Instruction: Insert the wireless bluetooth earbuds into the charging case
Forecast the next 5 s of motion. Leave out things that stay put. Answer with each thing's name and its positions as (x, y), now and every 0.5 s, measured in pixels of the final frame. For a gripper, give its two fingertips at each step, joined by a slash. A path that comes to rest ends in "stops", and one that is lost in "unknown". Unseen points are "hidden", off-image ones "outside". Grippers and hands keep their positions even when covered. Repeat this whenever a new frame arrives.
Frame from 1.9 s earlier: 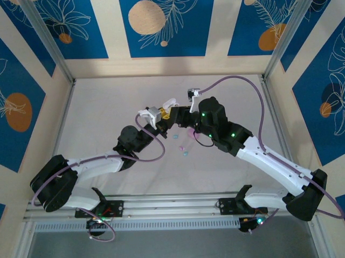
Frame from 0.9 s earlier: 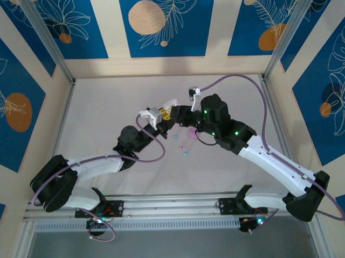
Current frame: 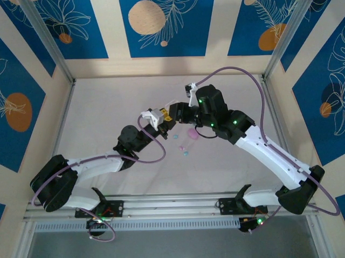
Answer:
white charging case: (171, 108) (172, 108) (171, 108) (170, 108) (171, 109) (172, 111) (175, 113) (178, 117) (179, 119) (175, 118) (167, 117)
white earbud: hidden hidden hidden hidden hidden hidden (179, 114) (183, 118) (184, 119) hidden hidden
robot's left gripper: (174, 110)/(177, 113) (174, 111)/(177, 114) (173, 110)/(176, 113) (172, 110)/(175, 113) (173, 112)/(176, 115) (173, 112)/(176, 115) (176, 116)/(179, 120) (179, 119)/(181, 123) (180, 121)/(182, 124) (180, 119)/(182, 123) (171, 115)/(173, 116)
robot's right gripper: (169, 110)/(174, 110) (168, 109)/(174, 109) (168, 106)/(176, 107) (169, 109)/(172, 108) (169, 111)/(172, 111) (168, 110)/(172, 109) (182, 96)/(187, 96) (176, 102)/(185, 102) (178, 110)/(186, 109) (180, 114)/(187, 113) (198, 112)/(208, 113)

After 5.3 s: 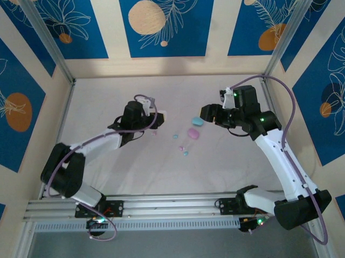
pink charging case: (193, 134) (193, 134) (193, 134) (193, 134) (193, 134) (193, 134) hidden hidden hidden (183, 119) (182, 120)
robot's left gripper: (162, 117)/(164, 117) (167, 120)/(170, 119) (165, 121)/(167, 120) (158, 121)/(167, 119) (143, 104)/(154, 104) (124, 113)/(143, 115) (128, 117)/(146, 120) (128, 119)/(146, 122) (127, 118)/(145, 119) (145, 114)/(157, 113) (167, 114)/(176, 115)
robot's right gripper: (200, 114)/(209, 117) (198, 119)/(207, 123) (197, 121)/(206, 125) (197, 122)/(205, 126) (197, 125)/(207, 125) (193, 136)/(202, 131) (192, 136)/(199, 130) (190, 138)/(197, 132) (191, 138)/(195, 134) (182, 125)/(186, 120) (178, 129)/(181, 122)

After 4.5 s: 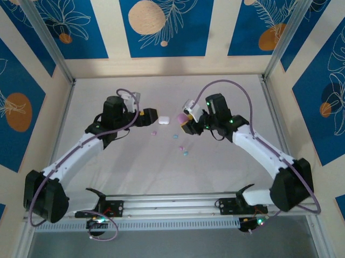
robot's left gripper: (146, 114)/(158, 113) (167, 114)/(176, 115) (174, 119)/(181, 120) (178, 116)/(181, 115) (180, 114)/(181, 113) (180, 114)/(182, 112) (180, 114)/(182, 112) (166, 108)/(173, 115) (171, 117)/(175, 130) (176, 119)/(178, 130) (177, 120)/(179, 129)
robot's right gripper: (182, 125)/(186, 120) (178, 129)/(181, 122) (177, 127)/(181, 120) (179, 128)/(185, 117) (185, 124)/(191, 112) (183, 124)/(187, 113) (183, 121)/(186, 114) (185, 121)/(186, 116) (182, 126)/(182, 120) stops

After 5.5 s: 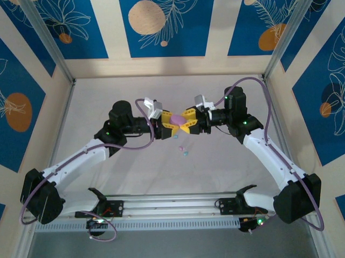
pink charging case: (178, 120) (178, 120) (178, 117) (176, 116) (170, 110) (164, 106) (161, 104) (157, 102) stops
robot's left gripper: (178, 120)/(179, 128) (178, 120)/(179, 127) (177, 118)/(179, 125) (177, 119)/(179, 126) (170, 112)/(174, 118) (162, 106)/(167, 111) (157, 104)/(162, 109) stops
robot's right gripper: (181, 126)/(180, 119) (180, 126)/(180, 118) (181, 122)/(181, 113) (180, 112)/(182, 105) (187, 107)/(192, 101) (188, 123)/(194, 125) (176, 141)/(183, 140) (177, 148)/(183, 146) (178, 146)/(182, 144) stops

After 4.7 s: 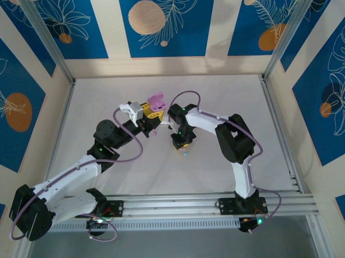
pink charging case: (157, 102) (157, 102) (157, 102) (156, 102) (156, 102) (156, 102) (156, 102) (158, 105) (160, 107) (162, 109) (165, 111)
pink earbud: (183, 149) (184, 148) (184, 148) (183, 140) (182, 131) (180, 125) (178, 121) (179, 118) (180, 114) (180, 111) (177, 112)
robot's left gripper: (158, 105)/(162, 110) (158, 106)/(162, 111) (157, 105)/(162, 110) (157, 106)/(162, 111) (157, 105)/(161, 110) (156, 104)/(161, 109) (157, 106)/(162, 110) (159, 109)/(163, 113) (159, 110)/(164, 115) (162, 112)/(166, 117) (165, 115)/(169, 120)
robot's right gripper: (179, 148)/(183, 146) (180, 147)/(184, 145) (180, 147)/(184, 146) (181, 148)/(184, 146) (177, 135)/(180, 135) (175, 121)/(176, 121) (176, 117)/(177, 118) (178, 110)/(179, 112) (179, 108)/(179, 111) stops

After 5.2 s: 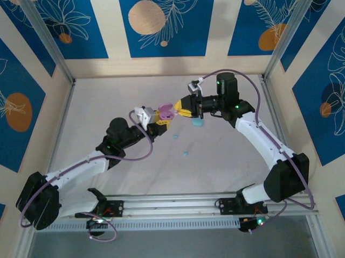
pink charging case: (167, 112) (168, 112) (168, 112) (168, 112) (168, 112) (168, 112) (168, 110) (167, 109) (160, 107) (152, 105) (147, 103)
pink earbud: (176, 113) (172, 113) (169, 114) (168, 114) hidden hidden hidden (170, 113) (163, 111) (156, 110) (150, 108)
robot's left gripper: (166, 115)/(170, 120) (168, 114)/(171, 119) (169, 114)/(172, 120) (168, 114)/(172, 119) (168, 114)/(172, 119) (168, 114)/(172, 119) (168, 113)/(172, 118) (167, 112)/(171, 117) (158, 107)/(163, 113) (150, 105)/(155, 110) (147, 106)/(152, 111)
robot's right gripper: (174, 108)/(175, 110) (170, 109)/(171, 110) (166, 109)/(168, 110) (164, 111)/(166, 112) (162, 111)/(165, 112) (162, 112)/(165, 112) (164, 111)/(168, 111) (170, 108)/(173, 108) (193, 105)/(197, 107) (169, 122)/(174, 123) (155, 132)/(160, 133)

